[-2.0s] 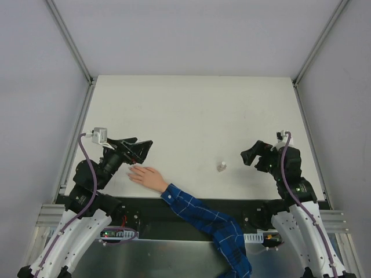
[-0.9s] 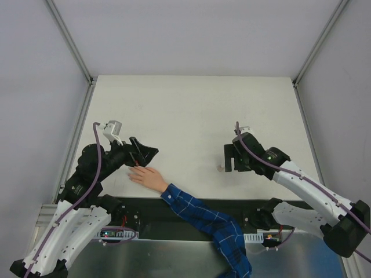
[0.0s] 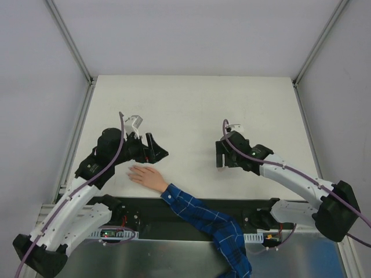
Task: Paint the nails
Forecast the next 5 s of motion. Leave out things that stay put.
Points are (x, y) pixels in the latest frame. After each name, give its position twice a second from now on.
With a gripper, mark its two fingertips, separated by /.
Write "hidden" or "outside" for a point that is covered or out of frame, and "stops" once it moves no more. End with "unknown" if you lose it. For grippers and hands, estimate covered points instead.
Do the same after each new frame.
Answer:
nail polish bottle: (221, 168) (221, 168) (221, 168) (221, 168) (221, 168) (209, 164) (199, 167) (194, 172) (193, 172) (193, 168) (196, 157)
white brush cap: (223, 164) (223, 164) hidden hidden hidden (203, 157) (195, 162) (189, 167) (188, 167) (189, 162) (192, 150)
robot's left gripper: (155, 151)/(168, 153) (205, 147)/(217, 155) (222, 157)/(228, 163) (222, 160)/(228, 165) (223, 162)/(226, 165) (213, 165)/(215, 166) (198, 158)/(199, 159) (192, 164)/(193, 165) (192, 165)/(193, 166) (176, 153)/(183, 163) (176, 138)/(183, 150)
robot's right gripper: (220, 161)/(237, 160) (259, 155)/(277, 165) (262, 159)/(280, 169) (260, 159)/(278, 168) (259, 159)/(277, 168) (241, 161)/(259, 164) (205, 179)/(210, 166) (193, 179)/(194, 167) (188, 175)/(189, 173) (190, 172)/(191, 169) (189, 161)/(190, 157)

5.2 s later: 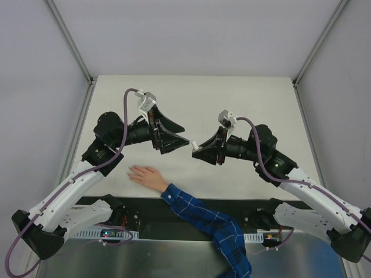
nail polish bottle: (197, 151) (197, 146) (195, 139) (190, 129) (192, 132) (195, 135) (194, 132) (193, 128) (195, 129) (195, 139) (194, 136)
white brush cap: (194, 144) (194, 138) (192, 131) (188, 122) (190, 125) (192, 127) (192, 126) hidden hidden (192, 133) (191, 128)
robot's left gripper: (185, 129)/(189, 140) (195, 130)/(196, 137) (197, 130)/(197, 130) (189, 121)/(190, 121) (180, 118)/(187, 122) (192, 121)/(194, 127) (195, 126)/(195, 128) (196, 118)/(197, 119) (187, 115)/(197, 117) (193, 118)/(194, 127) (195, 124)/(195, 128)
robot's right gripper: (193, 154)/(194, 150) (193, 148)/(194, 145) (191, 142)/(193, 139) (187, 130)/(191, 128) (191, 131)/(194, 128) (190, 138)/(192, 135) (189, 136)/(190, 134) (191, 125)/(195, 123) (189, 130)/(193, 127) (190, 142)/(191, 139) (189, 140)/(189, 136)

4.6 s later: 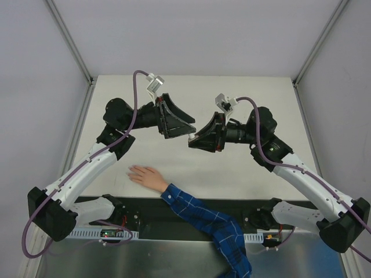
nail polish bottle: (194, 140) (194, 134) (192, 126) (191, 132) (194, 135) (193, 134) (198, 125) (201, 128) (201, 135) (201, 132) (199, 128)
white brush cap: (191, 134) (191, 126) hidden hidden (192, 129) (191, 126) hidden (195, 125) (197, 128) hidden hidden
robot's left gripper: (195, 120)/(195, 127) (195, 125)/(195, 128) (194, 117)/(196, 118) (179, 116)/(193, 116) (189, 121)/(191, 126) (193, 125)/(193, 126) (199, 111)/(201, 111) (196, 115)/(209, 125) (202, 123)/(204, 133) (206, 126)/(206, 126) (199, 115)/(201, 115)
robot's right gripper: (189, 143)/(190, 140) (189, 138)/(190, 135) (190, 126)/(194, 123) (187, 135)/(190, 132) (189, 141)/(190, 138) (188, 138)/(188, 135) (192, 120)/(197, 117) (193, 130)/(196, 127) (195, 141)/(196, 137) (197, 138)/(197, 134) (194, 126)/(199, 123)

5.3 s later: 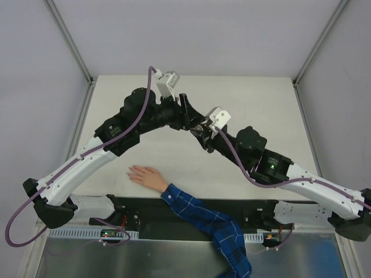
nail polish bottle: (198, 129) (197, 136) (196, 137) (197, 135) (199, 133) (200, 132) (201, 128) (203, 126) stops
white brush cap: hidden (192, 130) (193, 129) (195, 127) (196, 125) (198, 123) hidden hidden hidden (199, 120) (202, 118)
robot's left gripper: (196, 116)/(205, 118) (184, 116)/(192, 123) (196, 128)/(198, 132) (198, 120)/(199, 121) (195, 117)/(206, 122) (200, 121)/(202, 125) (203, 122)/(205, 122) (196, 115)/(206, 117) (195, 114)/(197, 117) (200, 118)/(200, 120) (204, 118)/(204, 118)
robot's right gripper: (193, 129)/(196, 125) (192, 139)/(194, 135) (191, 140)/(192, 136) (193, 130)/(198, 127) (194, 131)/(197, 128) (195, 135)/(196, 131) (194, 132)/(198, 129) (197, 126)/(201, 122) (198, 130)/(200, 127) (196, 131)/(197, 128) (198, 127)/(202, 124)

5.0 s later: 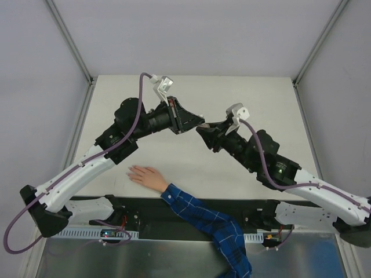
nail polish bottle: (204, 126) (210, 125) (212, 126) (208, 129) (209, 127) (209, 124) (209, 128) (203, 137) (198, 140) stops
white brush cap: (202, 118) (207, 118) (211, 118) (207, 122) (206, 120) (206, 117) (204, 120) (198, 131) (193, 135) stops
robot's left gripper: (203, 118)/(204, 118) (196, 115)/(207, 118) (206, 117)/(210, 122) (211, 121)/(211, 121) (208, 113)/(209, 114) (206, 111)/(209, 111) (198, 113)/(212, 119) (187, 117)/(193, 123) (191, 127)/(196, 132) (191, 132)/(194, 135) (193, 132)/(194, 132)
robot's right gripper: (198, 127)/(202, 124) (206, 123)/(210, 120) (204, 132)/(206, 129) (203, 133)/(204, 130) (204, 125)/(209, 122) (203, 124)/(208, 121) (205, 126)/(209, 123) (197, 141)/(199, 137) (193, 143)/(195, 139) stops

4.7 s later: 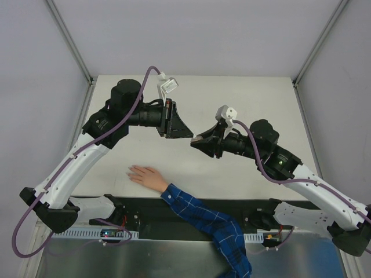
nail polish bottle: (197, 139) (197, 138) (197, 138) (197, 138) (198, 138) (201, 138) (211, 141) (216, 143) stops
white brush cap: (192, 134) (192, 134) (188, 130) (187, 128) (185, 126) (183, 125) hidden hidden hidden hidden hidden
robot's left gripper: (192, 132)/(194, 134) (192, 131)/(193, 131) (188, 126)/(189, 127) (188, 126)/(189, 126) (187, 125)/(188, 126) (179, 122)/(180, 123) (143, 153)/(145, 152) (125, 168)/(128, 167) (123, 172)/(125, 170) stops
robot's right gripper: (192, 142)/(194, 138) (191, 142)/(193, 138) (192, 142)/(194, 138) (192, 141)/(194, 137) (192, 141)/(194, 137) (194, 142)/(197, 138) (209, 141)/(212, 137) (211, 146)/(214, 142) stops

